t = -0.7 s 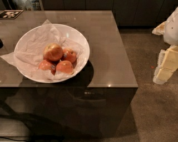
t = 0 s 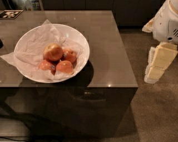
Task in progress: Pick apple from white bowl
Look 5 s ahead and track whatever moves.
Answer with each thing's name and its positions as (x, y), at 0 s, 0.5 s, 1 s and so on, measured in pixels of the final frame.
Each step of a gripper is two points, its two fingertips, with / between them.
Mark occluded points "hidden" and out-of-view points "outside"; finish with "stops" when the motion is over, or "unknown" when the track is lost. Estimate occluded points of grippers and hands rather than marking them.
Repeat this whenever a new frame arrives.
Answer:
robot gripper: (150, 82)/(144, 30) (136, 76)/(129, 22) (123, 70)/(115, 14) (110, 67)/(106, 16) (101, 64)/(98, 18) (93, 62)/(89, 20) (81, 60)/(79, 22) (71, 60)/(68, 25) (69, 62)/(67, 27) (61, 64)/(59, 32) (59, 66)/(57, 35)

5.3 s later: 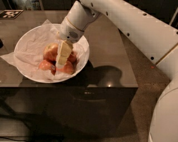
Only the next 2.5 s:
red-yellow apple: (53, 52) (53, 52) (53, 52) (53, 52) (54, 50) (55, 49)
robot gripper: (59, 67)/(57, 37) (59, 68)/(56, 39) (57, 64)/(56, 41) (55, 61)/(56, 43) (56, 59)/(57, 42) (57, 58)/(58, 40)

